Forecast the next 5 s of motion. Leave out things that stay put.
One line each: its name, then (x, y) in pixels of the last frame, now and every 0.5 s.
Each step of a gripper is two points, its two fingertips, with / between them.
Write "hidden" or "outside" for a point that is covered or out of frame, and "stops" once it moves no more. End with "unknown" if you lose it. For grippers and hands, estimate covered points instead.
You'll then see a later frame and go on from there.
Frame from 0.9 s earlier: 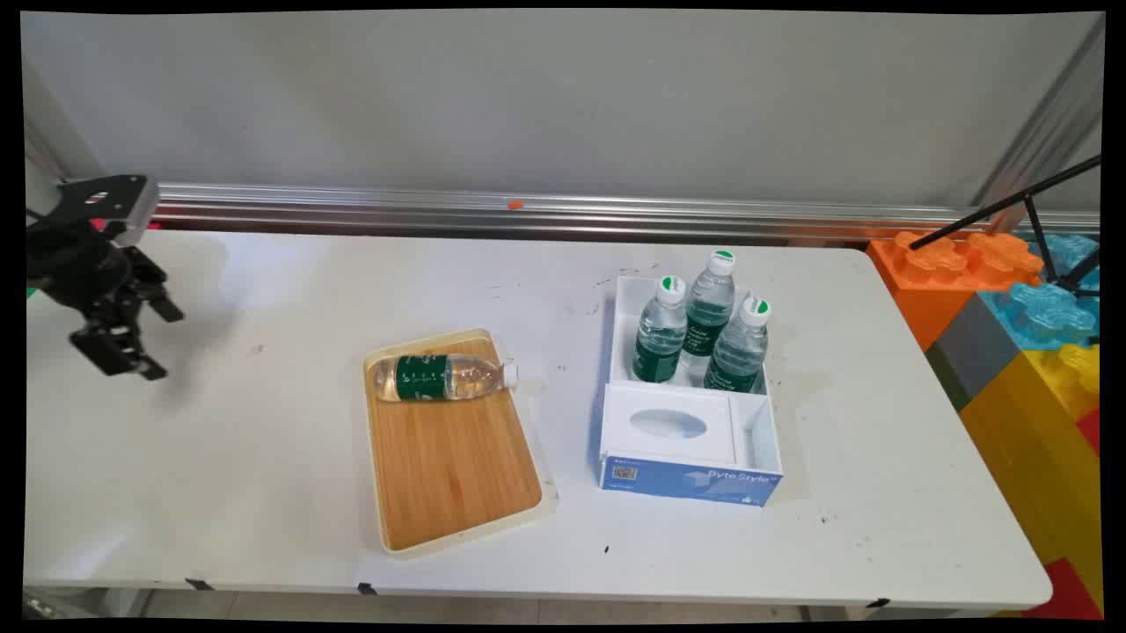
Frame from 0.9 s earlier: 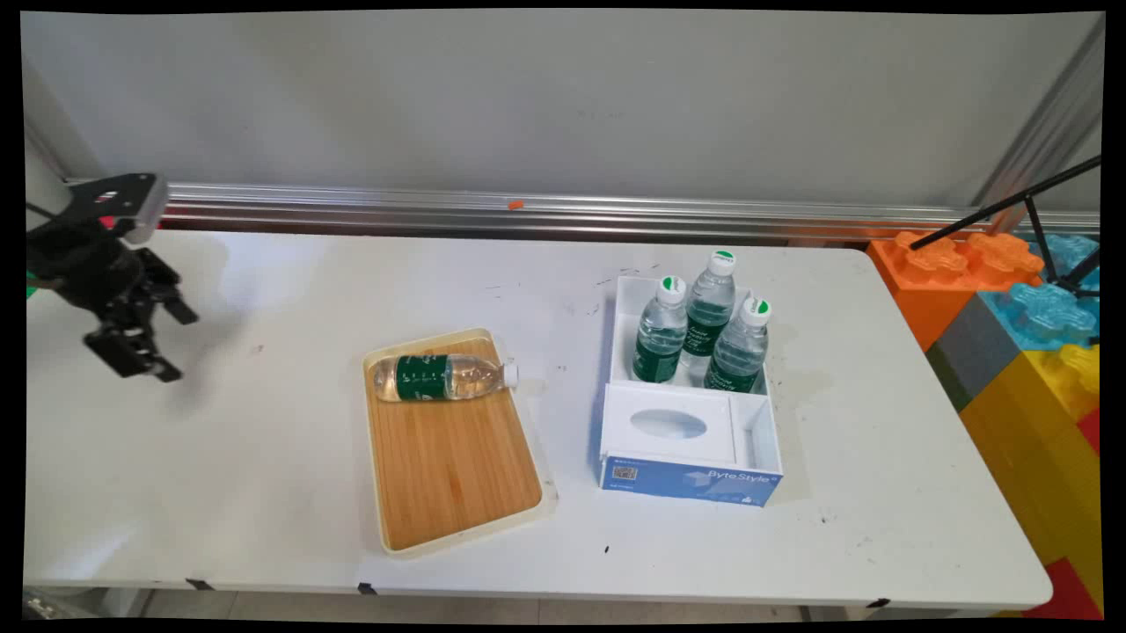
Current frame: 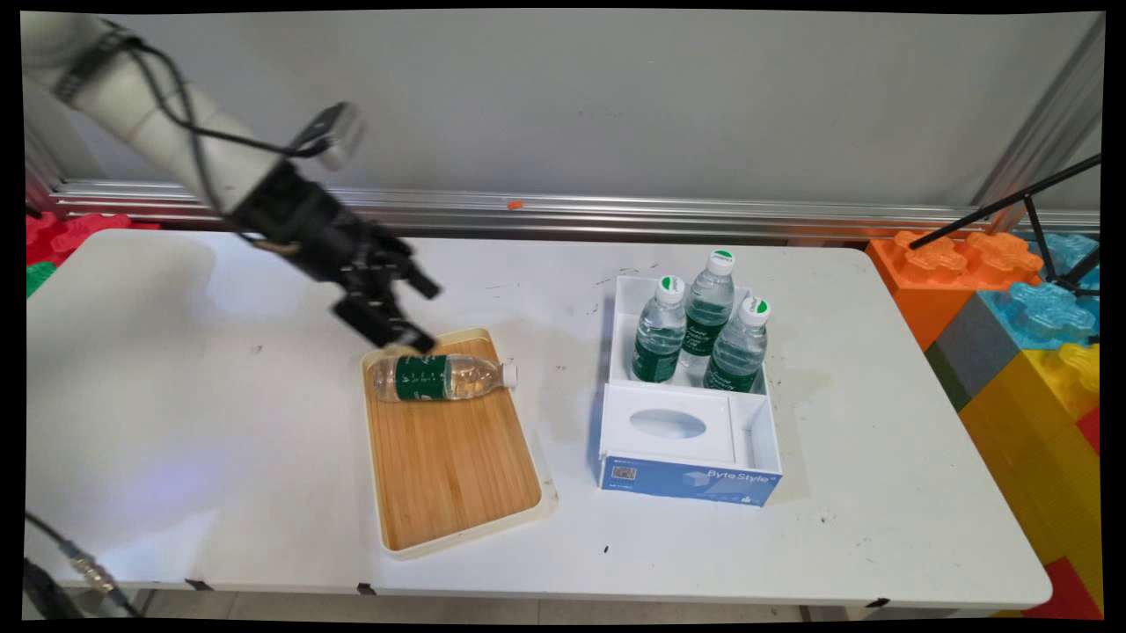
clear water bottle with green label: (660, 332) (660, 332) (660, 332) (660, 332) (660, 332) (660, 332) (660, 331) (660, 328) (663, 295) (606, 259) (509, 289)
black robot gripper: (429, 346)/(436, 292) (561, 323)/(555, 266) (631, 315)/(618, 260) (640, 331)/(624, 278) (656, 343)/(640, 292) (669, 351)/(654, 302) (675, 349)/(660, 304) (678, 342)/(664, 304) (682, 304)/(670, 270) (627, 267)/(616, 231) (524, 300)/(522, 258)

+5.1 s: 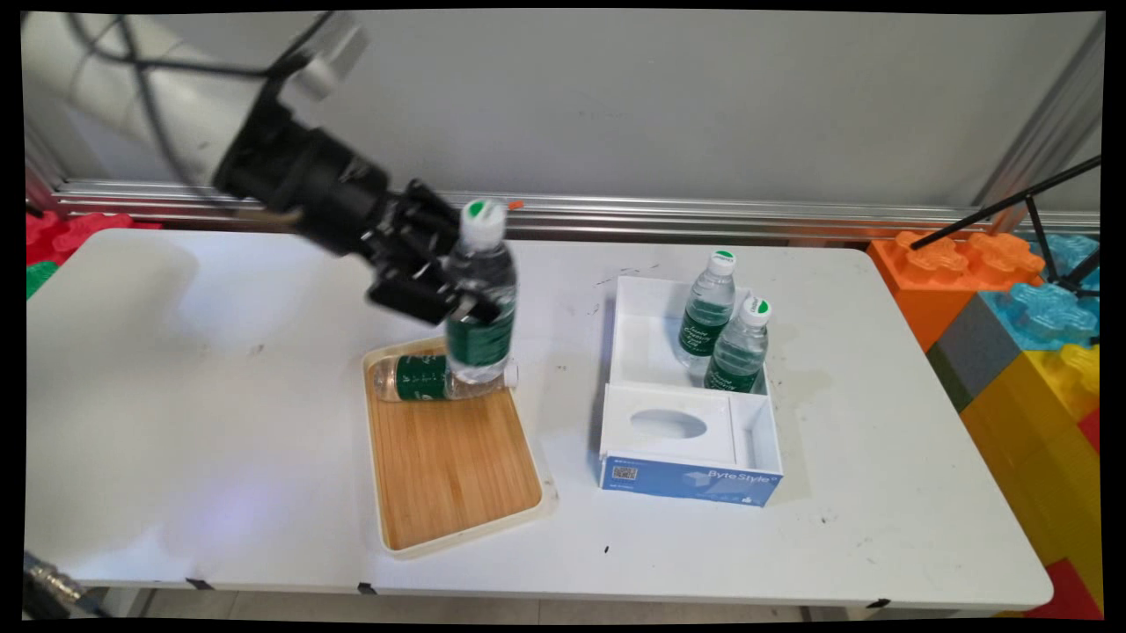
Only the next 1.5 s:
clear water bottle with green label: (480, 301) (454, 355) (457, 410) (477, 443)
black robot gripper: (494, 313)/(494, 269) (463, 376)/(468, 322) (466, 427)/(473, 375) (486, 462)/(493, 409)

